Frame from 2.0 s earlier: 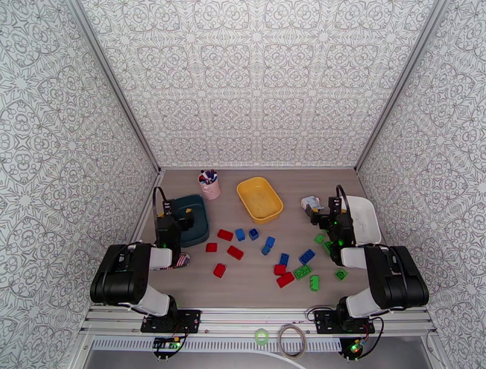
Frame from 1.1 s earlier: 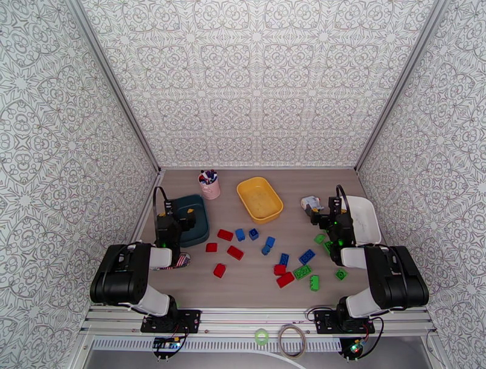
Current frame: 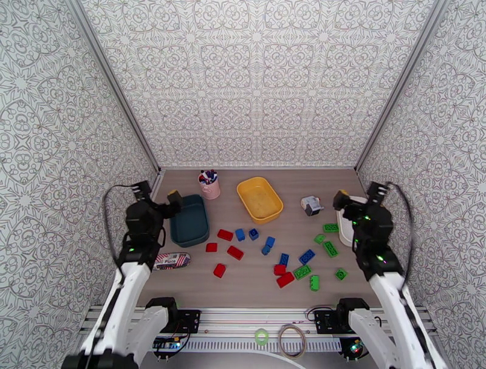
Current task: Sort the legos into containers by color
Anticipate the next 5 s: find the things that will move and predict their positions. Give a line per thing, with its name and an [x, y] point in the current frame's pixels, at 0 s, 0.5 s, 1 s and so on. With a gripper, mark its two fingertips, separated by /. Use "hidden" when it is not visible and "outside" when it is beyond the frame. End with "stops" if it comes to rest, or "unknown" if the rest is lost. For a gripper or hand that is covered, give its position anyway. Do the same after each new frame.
green lego brick with rounded end: [314, 283] [314, 283] [314, 283] [314, 283] [314, 283] [314, 283] [315, 283] [324, 266] [335, 244] [346, 222] hidden
left gripper: [141, 197]/[173, 192] [174, 207]/[195, 203] [249, 248]/[255, 260] [271, 253]/[275, 263] [267, 247]/[271, 258] [267, 245]/[270, 257] [266, 245]/[270, 257] [279, 234]/[282, 245] [295, 219]/[297, 230] [311, 204]/[313, 215] [302, 207]/[304, 217]
right gripper: [342, 191]/[375, 197] [321, 235]/[345, 244] [320, 275]/[338, 293] [314, 281]/[333, 294] [310, 282]/[329, 292] [308, 280]/[326, 289] [309, 279]/[323, 285] [318, 261]/[330, 268] [330, 240]/[341, 248] [342, 219]/[352, 227] [337, 219]/[349, 228]

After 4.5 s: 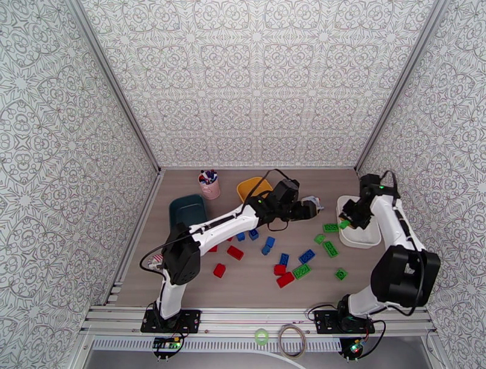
small green square lego: [320, 238] [320, 238] [320, 238] [320, 238] [320, 238] [320, 238] [316, 238] [313, 238] stops
left gripper: [311, 204]/[313, 215] [302, 207]/[304, 217] [293, 209]/[294, 220] [280, 216]/[283, 227] [270, 226]/[273, 238] [267, 223]/[270, 234] [266, 224]/[269, 235] [265, 224]/[268, 236] [268, 226]/[271, 238] [276, 230]/[277, 241] [279, 231]/[279, 243]
right gripper: [342, 219]/[352, 227] [337, 219]/[349, 228] [332, 219]/[347, 229] [319, 232]/[338, 242] [315, 238]/[333, 244] [315, 234]/[330, 238] [310, 233]/[327, 238] [305, 232]/[323, 237] [302, 232]/[320, 238] [301, 236]/[318, 241] [302, 238]/[315, 242]

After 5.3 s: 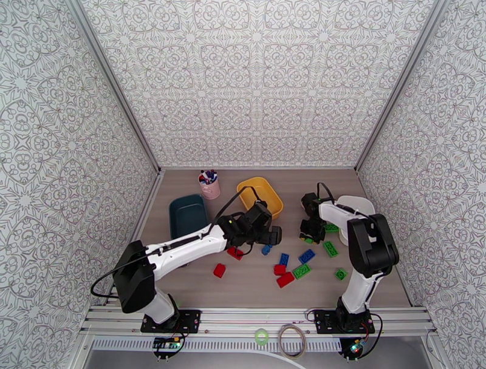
small green square lego: [309, 239] [322, 222] [342, 229] [358, 235] stops
long green lego brick: [301, 271] [301, 271] [301, 271] [301, 271] [301, 271] [301, 271] [301, 271] [301, 271] [309, 250] [319, 224] [328, 198]
left gripper: [277, 229]/[277, 241] [298, 223]/[296, 235] [309, 228]/[305, 240] [312, 232]/[308, 244] [286, 234]/[283, 247] [270, 235]/[269, 248] [270, 235]/[270, 248] [271, 235]/[270, 248] [289, 232]/[287, 245] [311, 229]/[307, 241] [333, 225]/[328, 238]
right gripper: [304, 238]/[314, 242] [317, 219]/[327, 224] [337, 220]/[351, 228] [347, 225]/[364, 236] [315, 248]/[333, 258] [295, 263]/[314, 272] [295, 266]/[310, 274] [294, 268]/[306, 275] [314, 253]/[325, 262] [340, 234]/[349, 244] [366, 215]/[374, 226]

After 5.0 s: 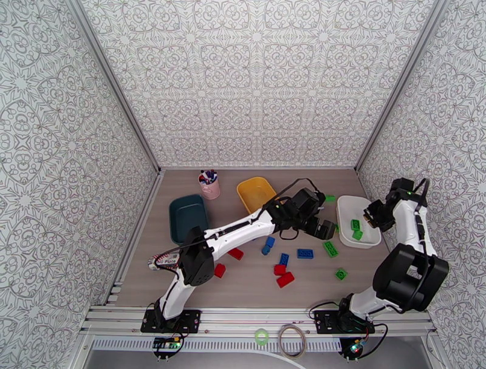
long green lego brick: [328, 198] [330, 194] [332, 190] [334, 187] [334, 187] [334, 187] [334, 187] [332, 186] [322, 179] [312, 182] [334, 205]
left gripper: [333, 225]/[328, 238] [314, 212]/[311, 224] [294, 199]/[293, 211] [278, 189]/[279, 200] [277, 190]/[277, 201] [275, 192]/[276, 202] [273, 193]/[274, 202] [273, 193]/[273, 203] [275, 194]/[276, 204] [283, 201]/[283, 212] [296, 219]/[295, 231]
right gripper: [366, 215]/[374, 226] [353, 201]/[364, 211] [340, 187]/[354, 195] [329, 176]/[346, 184] [328, 181]/[344, 188] [327, 186]/[342, 193] [327, 187]/[341, 193] [326, 186]/[337, 190] [317, 177]/[327, 183] [307, 179]/[316, 186] [328, 202]/[338, 209]

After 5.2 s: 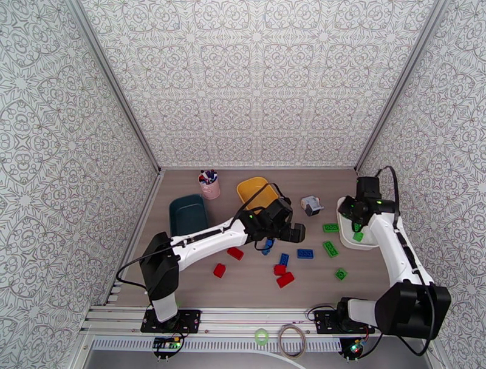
long green lego brick: [350, 213] [358, 223] [359, 227] hidden [359, 229] [359, 229] [359, 229] hidden hidden [361, 228] [361, 228]
long green lego brick: [330, 248] [330, 248] [330, 248] [330, 248] [330, 248] [330, 248] [328, 249] [325, 252] [323, 252] [337, 223] [360, 221]
left gripper: [302, 227]/[300, 240] [301, 228]/[299, 241] [294, 223]/[292, 237] [287, 227]/[285, 240] [284, 229]/[284, 242] [280, 227]/[280, 241] [273, 226]/[274, 240] [276, 230]/[277, 243] [288, 235]/[286, 248] [314, 228]/[310, 241] [331, 222]/[326, 235]
right gripper: [344, 211]/[354, 217] [352, 216]/[363, 223] [342, 217]/[359, 230] [320, 235]/[339, 245] [319, 243]/[339, 251] [317, 238]/[339, 245] [315, 238]/[336, 248] [315, 247]/[334, 256] [317, 251]/[330, 257] [330, 222]/[342, 228] [354, 219]/[365, 225]

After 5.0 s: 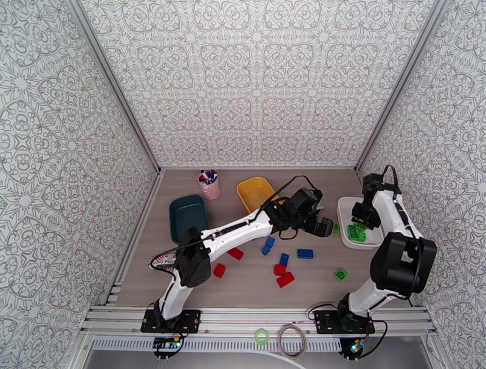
left gripper: [331, 222]/[326, 235] [309, 208]/[303, 225] [291, 211]/[289, 225] [287, 212]/[285, 225] [283, 212]/[283, 225] [282, 212]/[282, 225] [282, 212]/[281, 225] [282, 211]/[281, 224] [280, 210]/[280, 223] [281, 213]/[280, 226] [282, 215]/[281, 228]
right gripper: [354, 219]/[365, 225] [348, 218]/[365, 228] [321, 213]/[339, 221] [314, 219]/[333, 226] [311, 224]/[331, 230] [308, 224]/[328, 229] [305, 218]/[327, 222] [309, 218]/[334, 221] [309, 220]/[333, 223] [308, 221]/[332, 225] [307, 222]/[332, 226]

